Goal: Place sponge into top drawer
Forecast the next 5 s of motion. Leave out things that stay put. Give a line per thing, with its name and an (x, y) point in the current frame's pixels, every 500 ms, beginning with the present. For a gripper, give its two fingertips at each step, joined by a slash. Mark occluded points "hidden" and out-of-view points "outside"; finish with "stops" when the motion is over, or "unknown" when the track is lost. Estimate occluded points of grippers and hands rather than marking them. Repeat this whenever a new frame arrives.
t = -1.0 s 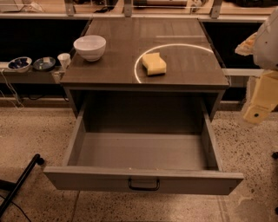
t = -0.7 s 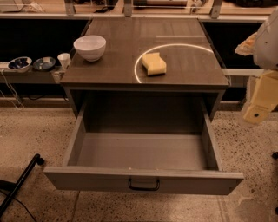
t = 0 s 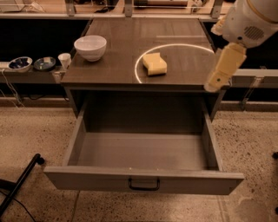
yellow sponge: (154, 64) (154, 64) (154, 64) (153, 64) (149, 64) (145, 63) (142, 63) (142, 63) (146, 64) (148, 77) (147, 82)
robot gripper: (208, 90)/(212, 30) (185, 88)/(192, 37) (162, 87)/(172, 44) (145, 84)/(157, 49) (143, 79)/(151, 51) (141, 73)/(145, 53) (140, 71)/(144, 55) (142, 70)/(146, 57) (150, 69)/(151, 60) (157, 83)/(155, 74) (156, 88)/(155, 80)

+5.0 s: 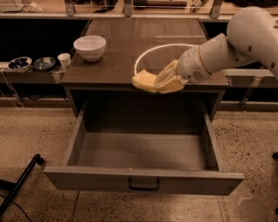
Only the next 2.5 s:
yellow sponge: (147, 82) (144, 106) (141, 129) (142, 133) (142, 138) (143, 141)
robot gripper: (156, 88)/(155, 80) (153, 113)/(151, 104) (150, 137)/(147, 128) (150, 144)/(148, 128) (150, 152)/(149, 128) (150, 157)/(149, 128)

